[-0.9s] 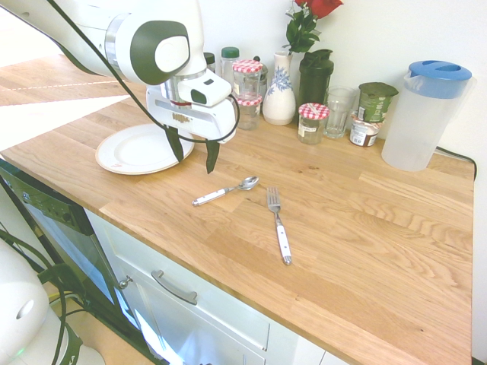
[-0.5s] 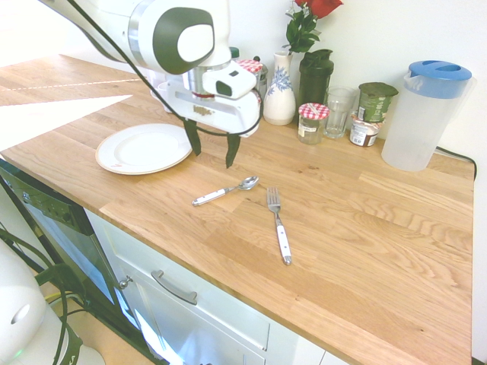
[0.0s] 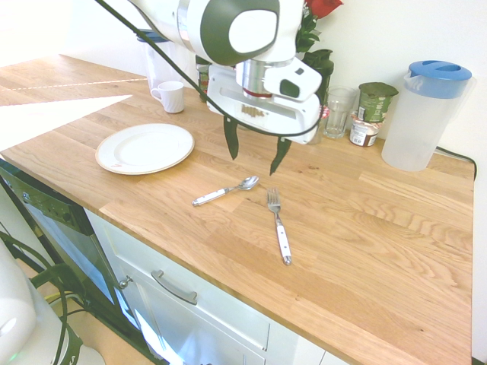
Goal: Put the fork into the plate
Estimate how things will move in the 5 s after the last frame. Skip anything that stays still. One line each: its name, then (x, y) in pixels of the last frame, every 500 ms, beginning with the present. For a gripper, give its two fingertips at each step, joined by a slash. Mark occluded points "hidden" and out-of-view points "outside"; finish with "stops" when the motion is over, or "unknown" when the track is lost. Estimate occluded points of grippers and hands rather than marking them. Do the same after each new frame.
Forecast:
fork with white handle: (279, 225) (279, 225) (279, 225) (279, 225) (279, 225) (279, 225) (282, 216) (289, 169) (255, 127) (177, 117) (144, 129)
gripper: (278, 175)/(242, 160) (300, 208)/(258, 196) (294, 229)/(250, 224) (301, 243)/(257, 236) (294, 250)/(266, 245) (283, 252)/(270, 250) (278, 245)/(273, 244) (285, 195)/(281, 195) (250, 149)/(246, 148) (170, 136)/(167, 136) (130, 148)/(126, 148)

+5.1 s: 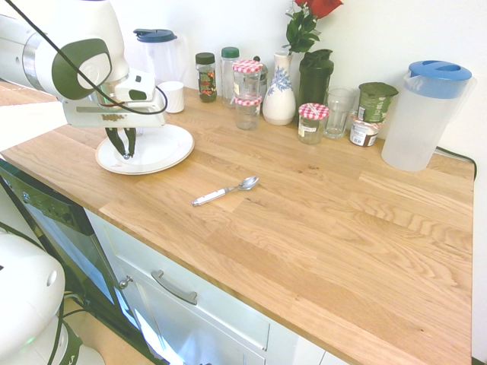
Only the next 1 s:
fork with white handle: (140, 131) (143, 140) (145, 141)
gripper: (130, 152)/(126, 152) (135, 161)/(131, 161) (137, 161)/(134, 161)

